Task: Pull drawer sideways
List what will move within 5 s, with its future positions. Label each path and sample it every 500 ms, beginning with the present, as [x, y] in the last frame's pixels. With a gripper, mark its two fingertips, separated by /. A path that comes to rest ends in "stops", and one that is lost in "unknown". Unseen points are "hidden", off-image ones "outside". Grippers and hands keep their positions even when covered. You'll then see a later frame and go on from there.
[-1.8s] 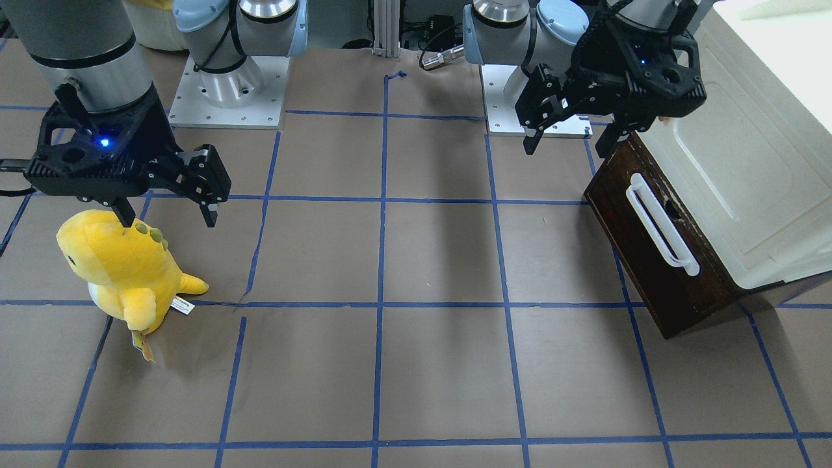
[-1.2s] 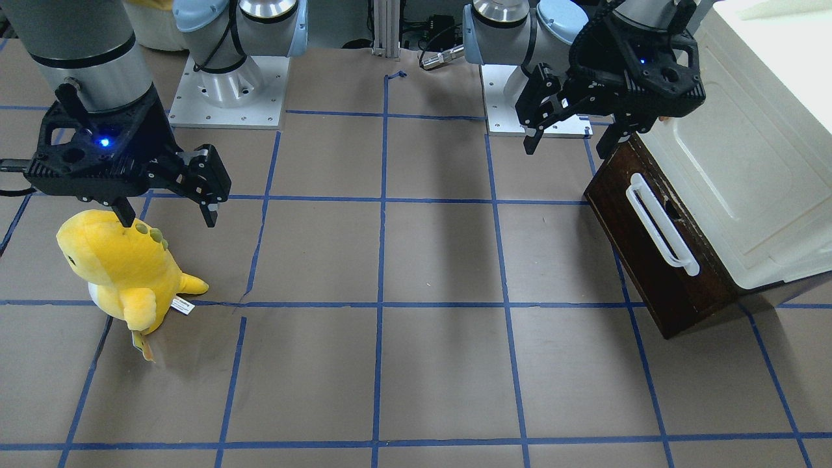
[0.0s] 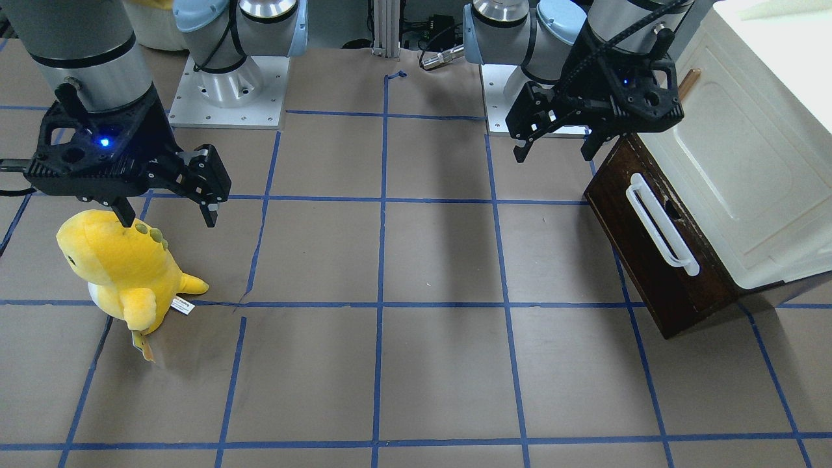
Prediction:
robot's left gripper: [582, 158]/[520, 160] [565, 210]/[508, 219] [599, 223]/[546, 238] [633, 217]/[584, 230] [647, 223]/[601, 233] [656, 225]/[611, 237] [666, 226]/[625, 238] [678, 225]/[637, 234] [674, 226]/[646, 233] [667, 223]/[647, 231] [664, 221]/[649, 227]

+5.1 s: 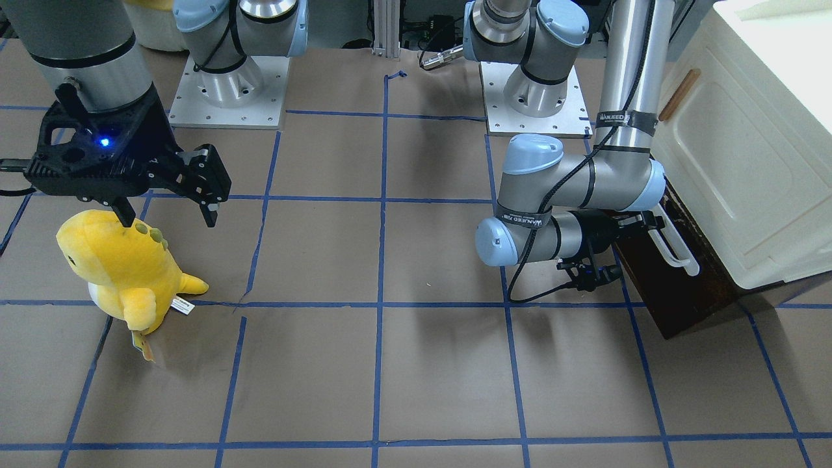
robot's left gripper: [664, 221]/[650, 226] [662, 221]/[653, 224] [660, 221]/[650, 225] [653, 223]/[644, 226] [648, 224]/[639, 228] [645, 225]/[636, 228] [639, 226]/[630, 230] [630, 227]/[621, 230] [625, 228]/[617, 231] [620, 229]/[612, 232] [613, 230]/[605, 233]

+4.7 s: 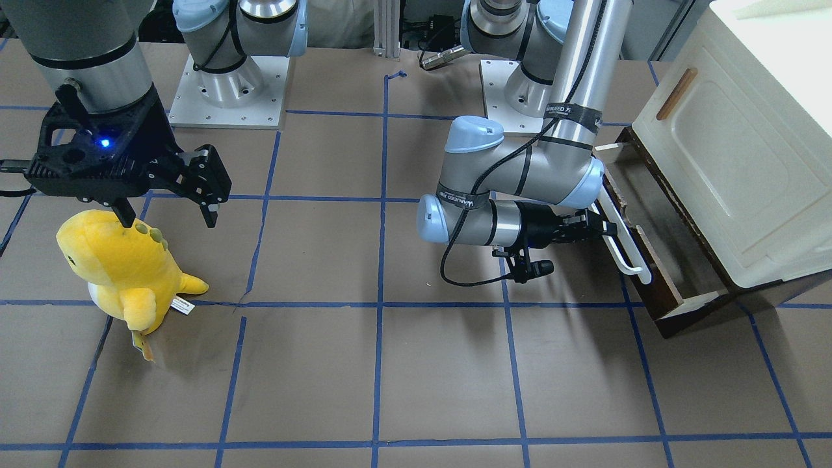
robot's left gripper: [617, 229]/[609, 232] [612, 230]/[604, 233] [611, 230]/[603, 233] [612, 231]/[604, 234] [612, 232]/[604, 235] [609, 232]/[602, 235] [605, 232]/[598, 236] [611, 227]/[587, 238] [596, 218]/[556, 236] [560, 206]/[505, 221] [563, 171]/[502, 181]

